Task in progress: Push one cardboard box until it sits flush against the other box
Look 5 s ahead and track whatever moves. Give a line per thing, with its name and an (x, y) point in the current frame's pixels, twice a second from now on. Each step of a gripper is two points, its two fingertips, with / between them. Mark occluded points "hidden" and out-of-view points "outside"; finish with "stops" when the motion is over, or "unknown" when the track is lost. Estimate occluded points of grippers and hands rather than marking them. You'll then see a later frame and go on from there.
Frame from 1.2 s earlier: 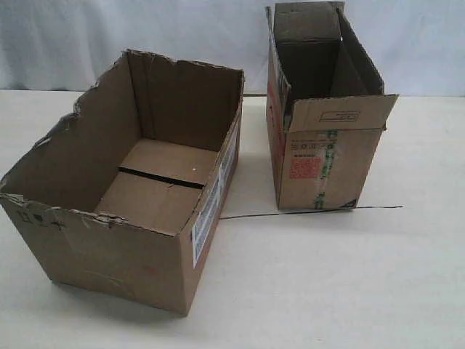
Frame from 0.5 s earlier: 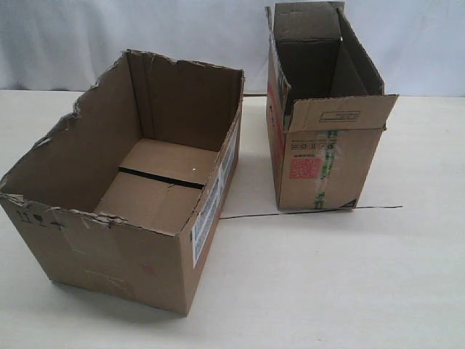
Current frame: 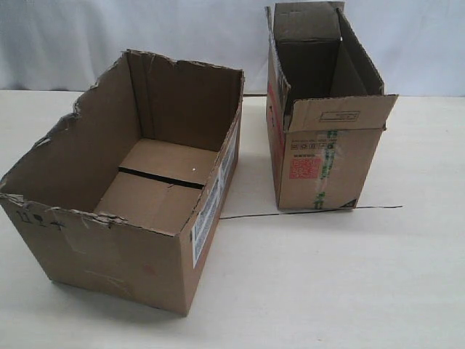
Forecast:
wide torn cardboard box: (134, 182) (135, 179) (152, 159) (160, 146) (169, 134) (182, 120) (186, 115) (187, 115) (187, 115) (190, 115) (205, 116)
robot's left gripper: outside (74, 244)/(74, 244) (106, 197)/(106, 197) (143, 206)/(143, 206) (152, 172)/(152, 172) (181, 146)/(181, 146) (191, 138)/(191, 138) (62, 65)/(62, 65) (80, 87)/(80, 87) (109, 91)/(109, 91) (143, 92)/(143, 92)

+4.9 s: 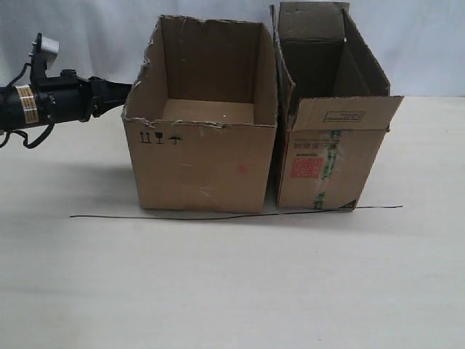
robot's left gripper: (140, 93)/(140, 93) (143, 90)/(143, 90) (133, 86)/(133, 86) (52, 84)/(52, 84) (32, 118)/(32, 118) outside outside outside outside stops

